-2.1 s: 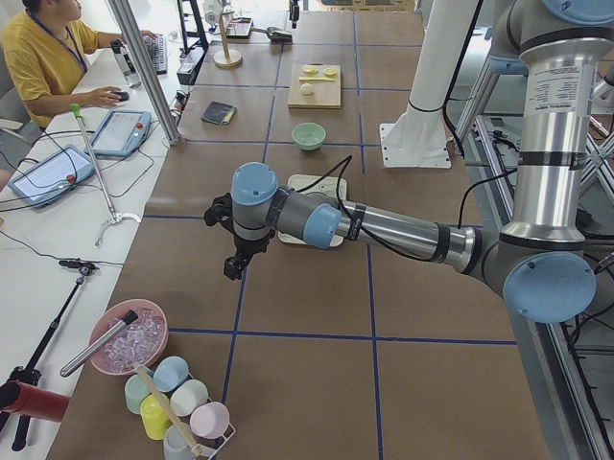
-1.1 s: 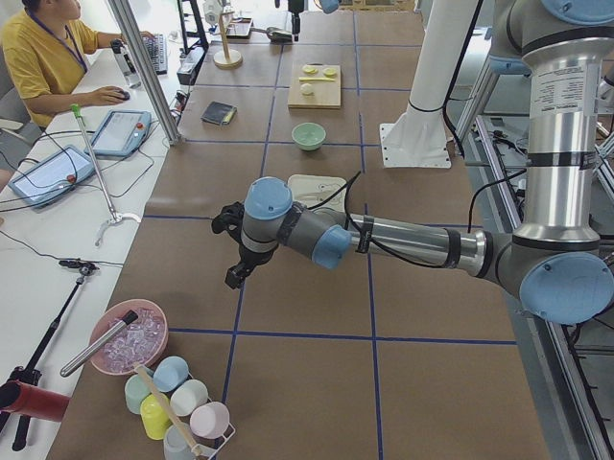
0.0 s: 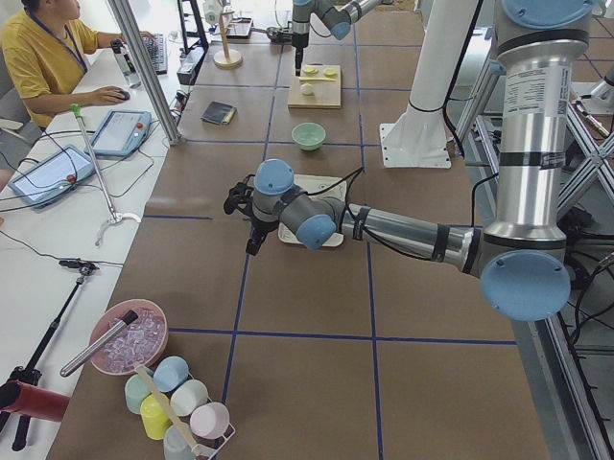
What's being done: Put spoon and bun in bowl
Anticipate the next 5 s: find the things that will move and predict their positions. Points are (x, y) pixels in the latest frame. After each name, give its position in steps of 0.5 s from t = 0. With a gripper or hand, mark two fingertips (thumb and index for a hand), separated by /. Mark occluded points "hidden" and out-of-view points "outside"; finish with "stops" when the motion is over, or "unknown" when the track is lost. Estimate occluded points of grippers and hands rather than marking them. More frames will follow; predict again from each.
white spoon: hidden (315, 195) (315, 195) (315, 195) (315, 195) (314, 161) (313, 141) (309, 128) hidden hidden hidden
hand on the right: (146, 37)/(155, 35) (143, 37)/(151, 35) (118, 29)/(123, 26) (89, 19)/(90, 14) (59, 10)/(58, 3) (66, 41)/(69, 50) outside outside outside outside outside
robot's left gripper: (256, 248)/(270, 224) (284, 210)/(287, 188) (299, 201)/(301, 182) (304, 202)/(305, 188) (306, 196)/(306, 193) (304, 167)/(304, 164) (306, 138)/(306, 134) (303, 129)/(304, 125) (297, 126)/(297, 122) (292, 131)/(294, 122) (286, 147)/(291, 128)

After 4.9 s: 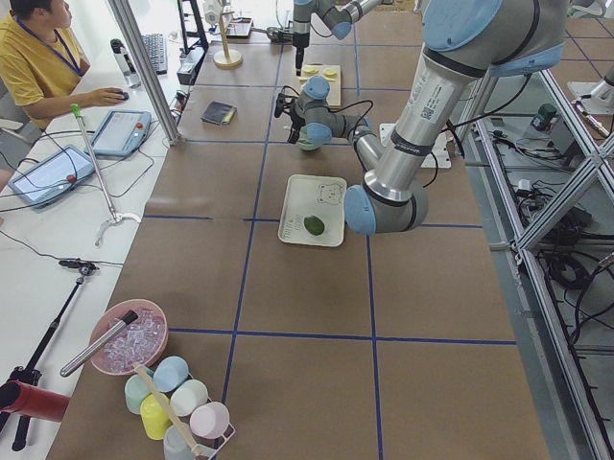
white round bun: hidden hidden hidden hidden (305, 80) hidden hidden hidden hidden hidden (307, 141)
robot's left gripper: (289, 142)/(294, 123) (276, 158)/(283, 139) (274, 161)/(282, 142) (275, 159)/(282, 140) (275, 157)/(283, 137) (272, 164)/(281, 144) (256, 183)/(270, 163) (254, 186)/(269, 167) (254, 189)/(269, 170) (251, 217)/(269, 199) (236, 264)/(259, 243)
robot's right gripper: (300, 77)/(301, 69) (306, 89)/(306, 79) (304, 97)/(304, 88) (304, 94)/(304, 91) (304, 87)/(304, 86) (302, 94)/(302, 93) (303, 121)/(303, 120) (305, 133)/(307, 129) (305, 129)/(308, 122) (299, 88)/(302, 81) (296, 45)/(295, 37)

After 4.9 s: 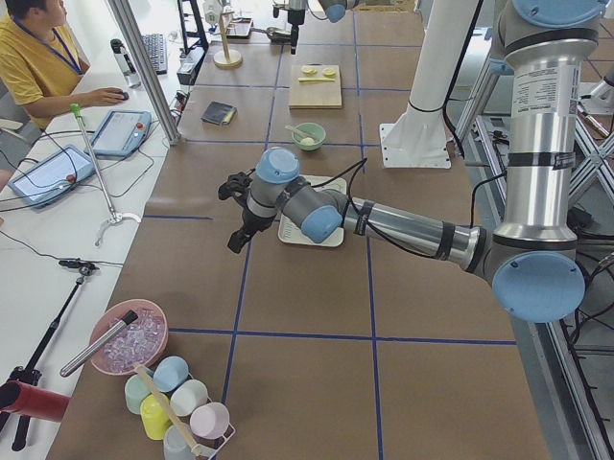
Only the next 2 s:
hand on the right: outside (80, 59)/(83, 69) (97, 53)/(102, 59) (117, 45)/(125, 47) (137, 37)/(147, 34)
robot's left gripper: (237, 251)/(259, 232) (243, 286)/(264, 261) (254, 287)/(270, 259) (259, 295)/(275, 267) (270, 302)/(284, 272)
robot's right gripper: (295, 55)/(295, 48) (300, 28)/(298, 20) (304, 16)/(301, 9) (299, 13)/(296, 6) (298, 13)/(296, 6)

